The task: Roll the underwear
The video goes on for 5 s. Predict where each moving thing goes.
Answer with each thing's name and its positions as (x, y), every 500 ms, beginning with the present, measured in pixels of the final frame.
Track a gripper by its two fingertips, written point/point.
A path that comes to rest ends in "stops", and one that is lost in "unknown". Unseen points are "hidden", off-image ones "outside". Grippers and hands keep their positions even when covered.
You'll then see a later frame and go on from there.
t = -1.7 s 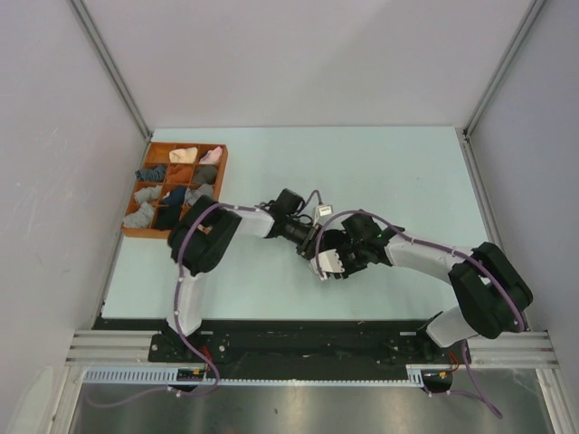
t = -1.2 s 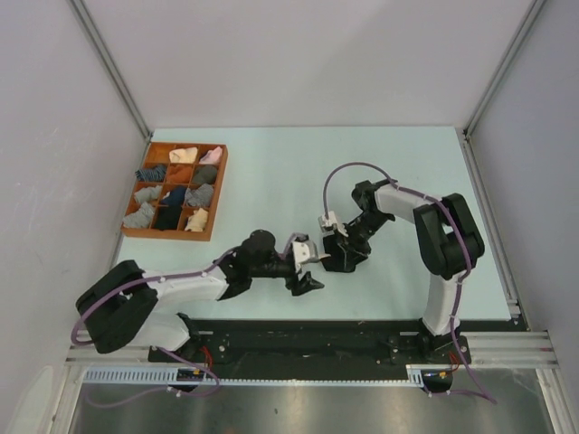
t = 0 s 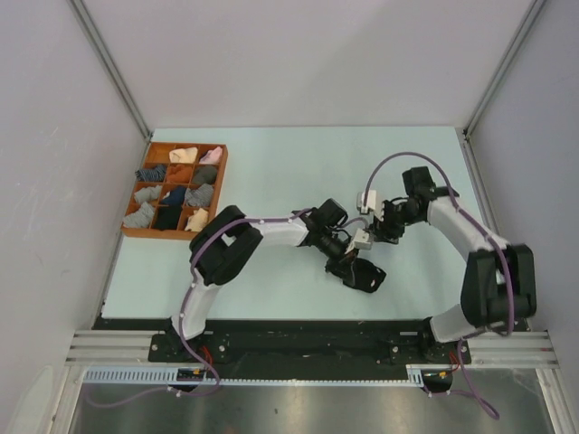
black underwear with beige waistband: (360, 274) (358, 272) (358, 274) (360, 277) (366, 284) (370, 287) (371, 288) (367, 283) (363, 276) stops
robot's left gripper: (354, 281)/(354, 282) (346, 275)/(346, 275) (346, 275)/(347, 276) (349, 277)/(350, 279) (359, 289)/(360, 291) (362, 291)/(362, 293) (362, 291)/(362, 293) (361, 289)/(361, 291) (360, 282)/(360, 284) stops
robot's right gripper: (373, 240)/(374, 224) (375, 250)/(378, 228) (369, 282)/(364, 257) (376, 300)/(371, 288) (403, 257)/(405, 249) (398, 256)/(401, 251) (378, 273)/(383, 269) (362, 274)/(362, 274) (344, 247)/(348, 243) (410, 215)/(417, 206) (377, 296)/(368, 271)

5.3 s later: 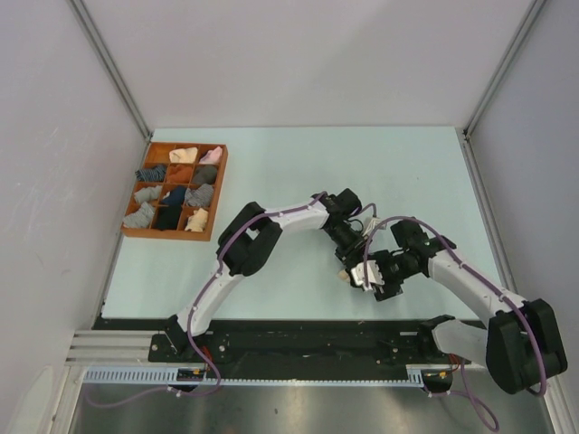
black underwear with beige waistband: (363, 275) (361, 274) (359, 272) (358, 272) (358, 272) (330, 258) (253, 210) (179, 160) (163, 148) (160, 149) (160, 151)
robot's left gripper: (359, 280)/(360, 281) (348, 270)/(354, 279) (344, 248)/(355, 261) (362, 262)/(366, 276) (360, 275)/(361, 278) (336, 274)/(336, 274) (264, 202)/(265, 202) (172, 159)/(174, 159) (161, 145)/(162, 145) (162, 149)/(163, 149) (158, 152)/(160, 152)
robot's right gripper: (375, 292)/(366, 270) (371, 279)/(369, 271) (370, 278)/(368, 270) (371, 278)/(368, 271) (370, 278)/(369, 270) (368, 259)/(367, 237) (364, 261)/(365, 236) (364, 265)/(365, 242) (364, 269)/(365, 251) (365, 272)/(365, 256) (366, 276)/(365, 261)

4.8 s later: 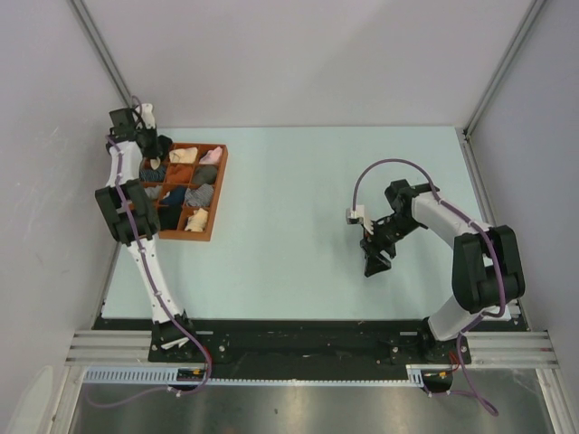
black underwear with beige waistband: (159, 151) (160, 152) (161, 152) (160, 159) (157, 173) stops
wooden divided tray of rolled garments: (176, 191) (176, 191) (176, 191) (180, 197) (183, 208) stops
robot's left gripper: (159, 151)/(160, 151) (159, 153)/(161, 153) (160, 157)/(162, 157) (163, 164)/(165, 164) (160, 180)/(163, 180) (154, 183)/(166, 184) (151, 182)/(165, 182) (149, 176)/(158, 176) (153, 179)/(154, 179) (152, 185)/(152, 185) (145, 181)/(157, 179)

